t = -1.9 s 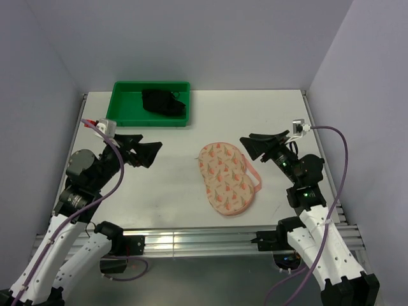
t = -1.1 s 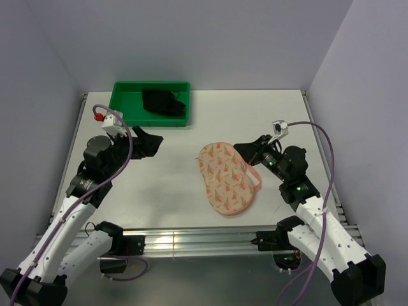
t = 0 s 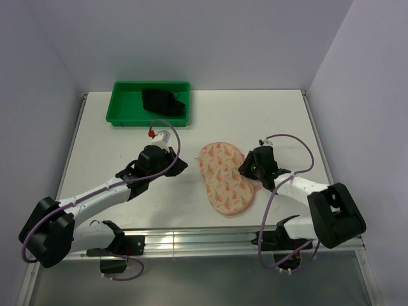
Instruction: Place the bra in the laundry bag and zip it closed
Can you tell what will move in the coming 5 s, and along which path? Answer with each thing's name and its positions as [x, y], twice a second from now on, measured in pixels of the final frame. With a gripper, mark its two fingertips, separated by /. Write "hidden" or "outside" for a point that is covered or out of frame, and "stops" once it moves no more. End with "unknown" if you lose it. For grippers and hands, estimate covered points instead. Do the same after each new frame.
pink patterned laundry bag: [227, 178] [212, 175] [206, 173] [205, 173] [204, 172] [203, 174] [205, 174] [194, 172] [189, 171] [184, 172] [177, 174]
robot's left gripper: [187, 164]/[187, 164] [185, 166]/[185, 166] [207, 161]/[213, 162] [215, 166]/[223, 167] [218, 167]/[218, 167] [216, 168]/[216, 168] [203, 163]/[203, 163] [155, 168]/[156, 167] [134, 165]/[148, 157] [140, 169]/[142, 168] [121, 174]/[133, 163]
robot's right gripper: [239, 169]/[243, 171] [217, 159]/[217, 159] [236, 152]/[237, 152] [249, 167]/[249, 167] [245, 165]/[249, 167] [240, 166]/[247, 170] [229, 168]/[233, 170] [226, 170]/[226, 170] [213, 168]/[213, 168] [216, 171]/[216, 171] [218, 175]/[218, 175]

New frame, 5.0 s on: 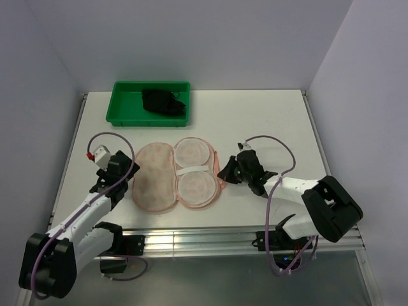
pink patterned laundry bag: [177, 175] [170, 175] stops
black bra: [163, 103] [163, 103] [163, 103] [163, 103] [163, 103] [161, 102] [151, 66] [170, 96] [186, 151] [187, 168] [194, 175]
robot's left gripper: [120, 174]/[132, 162] [132, 162]/[139, 156] [153, 107]/[160, 102] [156, 102]/[171, 101] [158, 100]/[169, 100] [162, 100]/[162, 100] [150, 61]/[150, 61] [156, 79]/[156, 79] [174, 136]/[174, 136] [180, 151]/[180, 151] [184, 151]/[181, 152]
robot's right gripper: [218, 175]/[218, 175] [199, 179]/[199, 179] [198, 170]/[212, 170] [204, 167]/[216, 166] [205, 169]/[217, 168] [202, 167]/[215, 166] [199, 157]/[210, 156] [208, 123]/[218, 117] [205, 147]/[215, 125] [194, 153]/[197, 129] [194, 151]/[194, 151]

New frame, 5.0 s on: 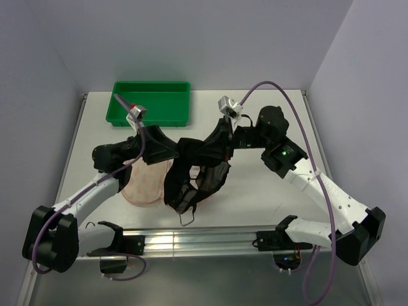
black bra: [194, 175] [209, 151] [213, 149] [208, 158] [217, 174] [208, 175] [204, 174] [207, 169] [205, 170] [204, 171] [212, 167]
robot's left gripper: [185, 150]/[179, 154] [174, 133]/[182, 142] [189, 142]/[205, 152] [205, 149]/[205, 149] [209, 161]/[209, 161] [202, 158]/[202, 158] [202, 154]/[202, 154] [207, 153]/[207, 153] [207, 153]/[207, 153] [208, 155]/[208, 155] [208, 157]/[208, 157]
robot's right gripper: [194, 150]/[194, 150] [204, 132]/[204, 132] [206, 138]/[206, 138] [205, 145]/[205, 145] [212, 152]/[220, 136] [224, 175]/[224, 150] [218, 184]/[218, 159] [209, 170]/[218, 149] [199, 188]/[207, 160] [197, 170]/[209, 151] [209, 151]/[209, 151]

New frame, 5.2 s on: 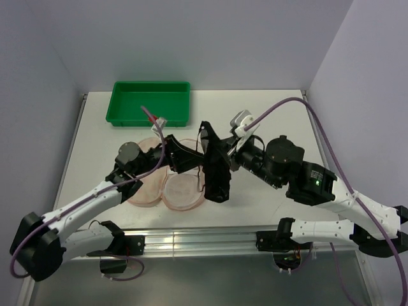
black bra: [215, 164] [205, 171] [189, 176] [181, 170] [180, 170] [180, 176] [175, 179] [180, 176] [185, 173] [189, 173] [190, 173]
robot's left gripper: [202, 155]/[206, 159] [179, 158]/[188, 167] [157, 162]/[168, 168] [151, 161]/[163, 164] [148, 159]/[161, 162] [149, 160]/[161, 163] [149, 160]/[162, 162] [151, 161]/[163, 163] [152, 161]/[163, 162] [157, 175]/[167, 173] [170, 191]/[180, 189]
robot's right gripper: [213, 142]/[213, 142] [203, 151]/[203, 151] [178, 158]/[178, 158] [174, 151]/[174, 151] [175, 148]/[175, 148] [172, 160]/[172, 160] [168, 161]/[168, 161] [179, 153]/[179, 153] [181, 155]/[190, 150] [181, 146]/[197, 138] [195, 146]/[213, 141]

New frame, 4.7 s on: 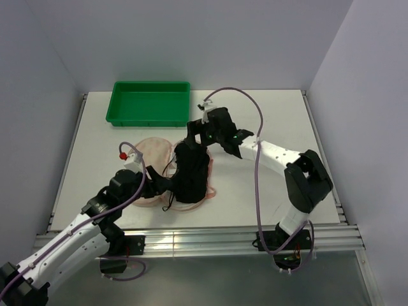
robot's left gripper: [162, 184]/[171, 182] [172, 192]/[181, 191] [165, 190]/[175, 187] [171, 185]/[171, 185] [166, 189]/[166, 189] [166, 184]/[166, 184] [162, 181]/[164, 180] [146, 168]/[162, 162] [117, 159]/[129, 153] [145, 194]/[151, 191] [149, 198]/[154, 195]
robot's right gripper: [186, 141]/[204, 135] [197, 156]/[213, 150] [196, 162]/[211, 156] [199, 167]/[215, 162] [200, 167]/[215, 163] [196, 172]/[204, 169] [187, 165]/[193, 164] [175, 177]/[182, 173] [157, 206]/[164, 202] [170, 186]/[177, 182] [182, 183]/[188, 179]

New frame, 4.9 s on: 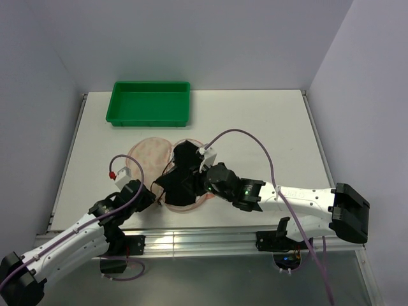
pink patterned laundry bag: [167, 173] [167, 173] [167, 173] [167, 173] [167, 173] [167, 173] [167, 173] [168, 173] [169, 173] [172, 172] [177, 170]
robot's left gripper: [149, 198]/[154, 195] [153, 192]/[153, 192] [151, 177]/[151, 177] [147, 175]/[148, 175] [141, 178]/[155, 171] [130, 166]/[138, 160] [115, 185]/[120, 177] [119, 183]/[124, 176] [123, 182]/[123, 182] [134, 170]/[134, 170] [147, 167]/[147, 167]
robot's right gripper: [181, 183]/[188, 179] [182, 183]/[189, 179] [182, 183]/[188, 180] [182, 185]/[188, 181] [183, 185]/[189, 182] [182, 186]/[187, 182] [187, 186]/[192, 181] [191, 185]/[196, 181] [200, 178]/[212, 176] [211, 179]/[215, 179] [207, 180]/[210, 180]

